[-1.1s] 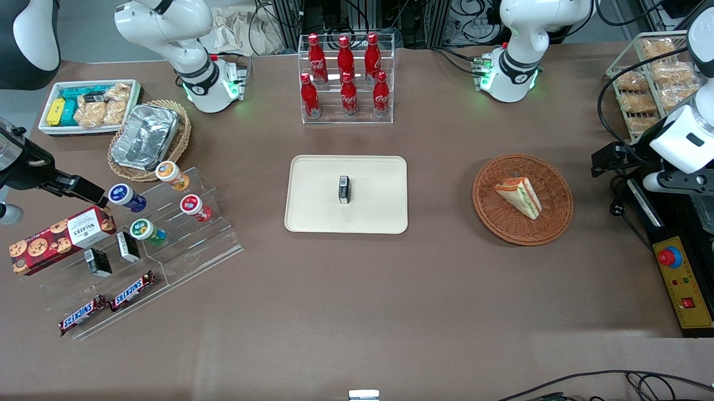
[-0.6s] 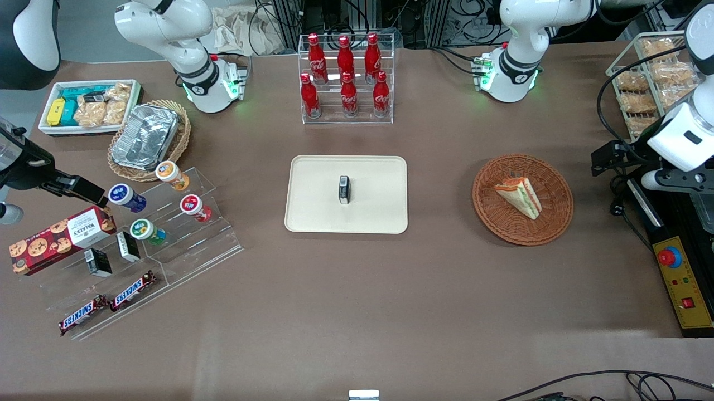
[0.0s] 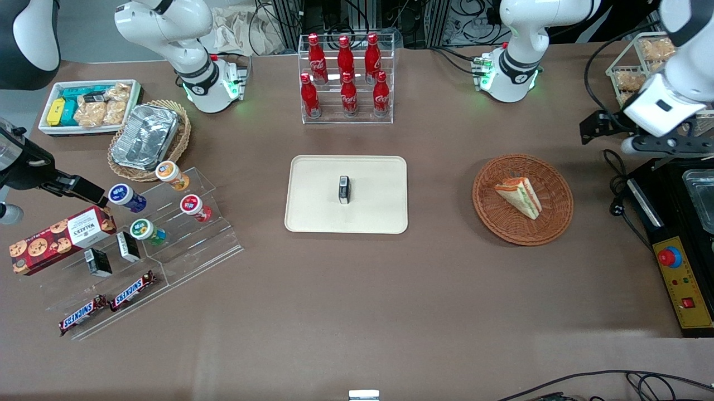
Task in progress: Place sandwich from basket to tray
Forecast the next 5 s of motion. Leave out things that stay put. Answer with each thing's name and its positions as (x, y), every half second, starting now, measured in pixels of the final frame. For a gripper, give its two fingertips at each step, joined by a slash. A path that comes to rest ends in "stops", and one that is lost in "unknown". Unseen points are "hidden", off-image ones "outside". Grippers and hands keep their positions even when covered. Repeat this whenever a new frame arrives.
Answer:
wrapped triangular sandwich: (520, 197) (520, 197) (520, 197) (520, 197) (520, 197) (520, 197) (536, 189) (533, 182) (502, 179) (472, 176) (435, 183)
gripper: (584, 142)/(628, 143) (558, 152)/(593, 145) (549, 165)/(578, 150) (526, 192)/(546, 171) (516, 198)/(532, 177) (518, 199)/(531, 180) (532, 193)/(535, 188) (558, 172)/(563, 169) (538, 161)/(542, 159) (475, 156)/(479, 156) (418, 163)/(421, 162)

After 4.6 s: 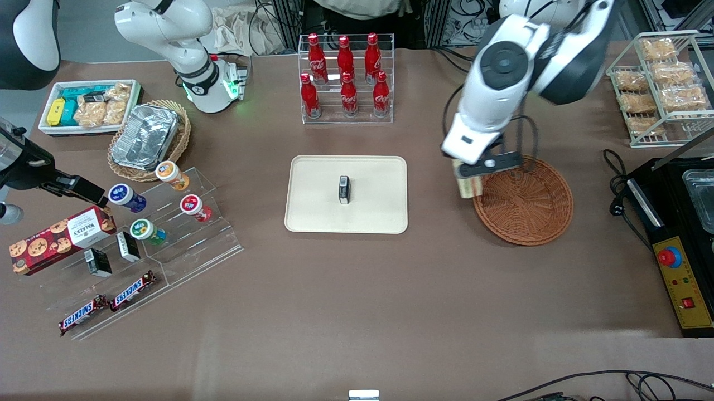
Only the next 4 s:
wrapped triangular sandwich: (467, 176) (430, 184) (393, 192) (383, 199) stops
gripper: (465, 159)/(469, 158) (412, 163)/(416, 163) (387, 177)/(391, 177) (377, 189)/(381, 189) (380, 196)/(398, 194) (419, 191)/(452, 185) (506, 180)/(547, 174) (567, 173)/(612, 168) (596, 160)/(640, 159)

